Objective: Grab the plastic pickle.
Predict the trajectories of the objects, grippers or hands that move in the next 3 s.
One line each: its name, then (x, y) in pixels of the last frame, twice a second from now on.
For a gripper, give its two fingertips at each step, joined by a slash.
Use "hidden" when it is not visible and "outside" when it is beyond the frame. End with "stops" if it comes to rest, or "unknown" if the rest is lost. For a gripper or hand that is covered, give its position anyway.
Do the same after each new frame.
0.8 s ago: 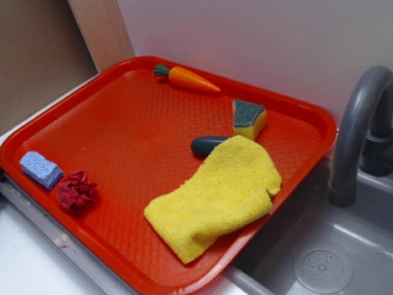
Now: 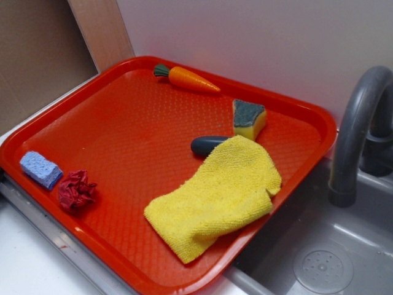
robot's right gripper: outside outside/(36, 15) (138, 48)/(121, 82) (185, 103)/(175, 135) (223, 139)/(212, 172) (232, 150)/(225, 173) (175, 99)/(177, 119)

